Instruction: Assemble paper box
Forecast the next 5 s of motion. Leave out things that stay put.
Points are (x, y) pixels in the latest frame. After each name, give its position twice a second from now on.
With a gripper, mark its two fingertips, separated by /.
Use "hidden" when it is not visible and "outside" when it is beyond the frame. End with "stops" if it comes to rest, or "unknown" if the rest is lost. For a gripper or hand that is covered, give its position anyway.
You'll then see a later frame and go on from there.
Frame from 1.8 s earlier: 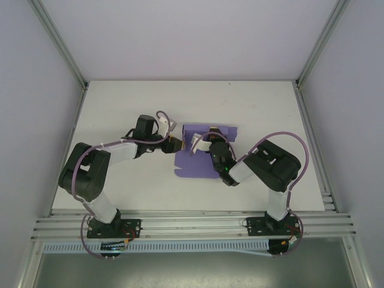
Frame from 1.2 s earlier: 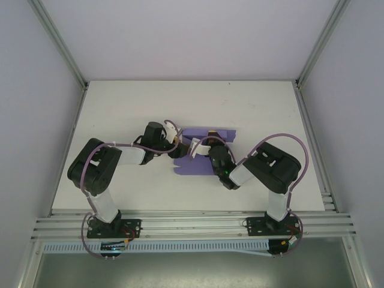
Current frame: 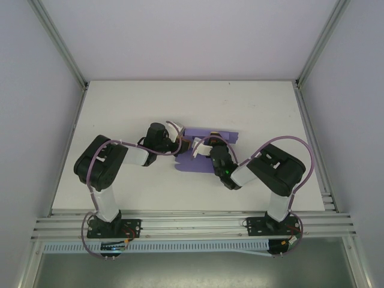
robot's left gripper: (186, 137)/(190, 140) (187, 134)/(191, 136) (184, 131)/(188, 132) (185, 129)/(191, 131) (185, 134)/(190, 139) (187, 132)/(193, 137) (191, 130)/(195, 134) (192, 128)/(193, 128) (190, 127)/(191, 128) (185, 130)/(192, 132) (179, 134)/(189, 137)

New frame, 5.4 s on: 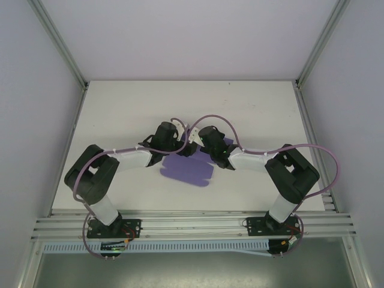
purple paper box: (193, 156) (192, 157) (193, 157) (194, 155) (193, 154) (194, 151) (196, 147) (197, 144) (197, 143) (197, 142) (198, 140)
robot's left gripper: (179, 134)/(196, 141) (146, 128)/(164, 128) (168, 136)/(176, 138) (180, 135)/(186, 138) (176, 140)/(185, 145) (166, 130)/(179, 138) (152, 132)/(167, 135) (170, 128)/(177, 131) (179, 132)/(183, 134) (183, 125)/(186, 127) (184, 124)/(185, 124)
robot's right gripper: (207, 132)/(207, 132) (207, 131)/(207, 131) (206, 131)/(206, 131) (205, 132)/(205, 132) (203, 132)/(203, 132) (204, 122)/(204, 122) (205, 125)/(205, 124) (206, 125)/(206, 125) (206, 125)/(206, 125) (207, 124)/(207, 124) (204, 128)/(209, 120)

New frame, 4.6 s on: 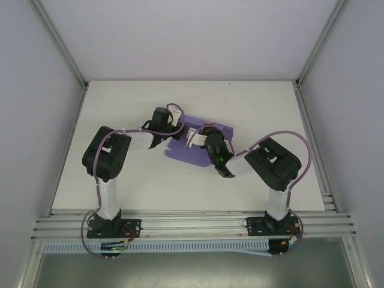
purple paper box: (197, 142) (199, 139) (199, 139) (197, 140) (196, 141) (196, 141) (195, 141) (194, 136) (192, 136) (189, 141) (189, 145)
robot's left gripper: (184, 125)/(184, 125) (184, 124)/(185, 124) (193, 126)/(194, 126) (193, 130)/(194, 130) (194, 126)/(195, 127) (195, 127)/(197, 129) (194, 126)/(194, 126) (190, 119)/(190, 119) (186, 124)/(186, 124) (181, 121)/(181, 121) (179, 126)/(179, 126)
robot's right gripper: (205, 123)/(205, 123) (203, 131)/(214, 116) (222, 128)/(242, 117) (221, 132)/(221, 132) (220, 133)/(220, 133) (217, 136)/(217, 136) (217, 136)/(217, 136) (218, 129)/(219, 128) (216, 130)/(216, 130) (214, 139)/(227, 128) (221, 123)/(240, 112)

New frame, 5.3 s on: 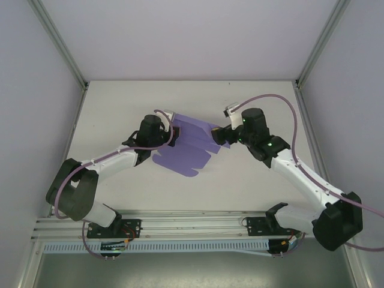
purple paper box: (189, 145) (189, 140) (191, 138) (192, 137) (188, 140) (186, 143) (187, 143) (188, 141) (190, 142) (191, 143) (188, 146)
robot's right gripper: (214, 128)/(232, 117) (204, 115)/(226, 108) (230, 127)/(254, 123) (224, 143)/(245, 136) (214, 134)/(235, 124) (213, 135)/(233, 123) (211, 136)/(229, 122) (208, 130)/(226, 118) (225, 123)/(249, 115) (231, 132)/(247, 126) (244, 127)/(263, 124)

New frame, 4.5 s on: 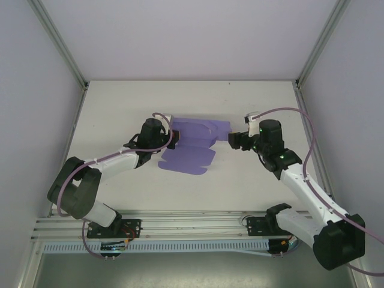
purple paper box: (191, 143) (188, 146) (184, 148) (184, 148) (185, 146) (185, 143) (185, 142) (188, 140) (189, 141) (190, 141) (192, 136)
robot's left gripper: (178, 130)/(178, 130) (178, 131)/(179, 131) (177, 131)/(177, 132) (176, 131)/(177, 131) (177, 131)/(177, 131) (171, 130)/(172, 130) (171, 131)/(171, 131) (171, 132)/(171, 132) (171, 135)/(171, 135) (172, 136)/(172, 136) (174, 135)/(175, 135)
robot's right gripper: (231, 132)/(247, 127) (245, 127)/(263, 124) (218, 137)/(232, 130) (209, 143)/(221, 135) (200, 140)/(209, 133) (196, 134)/(205, 128) (192, 136)/(202, 129) (193, 131)/(200, 127) (193, 135)/(201, 130) (191, 137)/(200, 130) (199, 126)/(201, 126)

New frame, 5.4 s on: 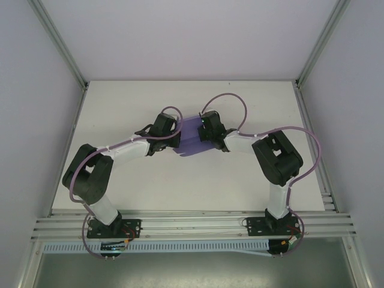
purple paper box: (195, 136) (200, 136) (202, 137) (202, 140) (200, 140) (196, 141) (196, 141) (198, 139) (201, 135) (205, 130) (207, 128)
robot's left gripper: (178, 134)/(178, 135) (182, 129)/(182, 129) (184, 123)/(185, 123) (186, 123)/(186, 123) (187, 124)/(187, 124) (184, 124)/(185, 124) (184, 123)/(184, 123) (185, 124)/(186, 124) (186, 126)/(186, 126) (186, 120)/(187, 120) (191, 118)/(191, 118)
robot's right gripper: (205, 125)/(205, 125) (212, 121)/(212, 121) (204, 124)/(216, 115) (228, 125)/(248, 113) (233, 131)/(243, 126) (216, 128)/(224, 122) (216, 131)/(223, 126) (214, 136)/(222, 129) (214, 124)/(219, 121) (219, 112)/(220, 112) (226, 108)/(227, 108)

